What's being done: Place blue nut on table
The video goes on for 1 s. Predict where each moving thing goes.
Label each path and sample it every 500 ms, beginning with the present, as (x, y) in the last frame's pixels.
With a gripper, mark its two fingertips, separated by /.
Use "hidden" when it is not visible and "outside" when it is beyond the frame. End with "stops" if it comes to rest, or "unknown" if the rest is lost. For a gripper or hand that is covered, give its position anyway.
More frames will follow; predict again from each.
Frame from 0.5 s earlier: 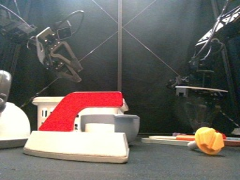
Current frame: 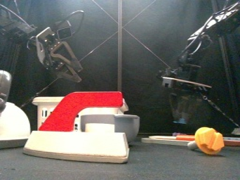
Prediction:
blue nut: (180, 121) (144, 127) (143, 133)
red toy bolt: hidden (239, 139) (229, 140)
right gripper: (183, 123)/(178, 122) (147, 129)/(141, 127) (146, 135)/(141, 133)

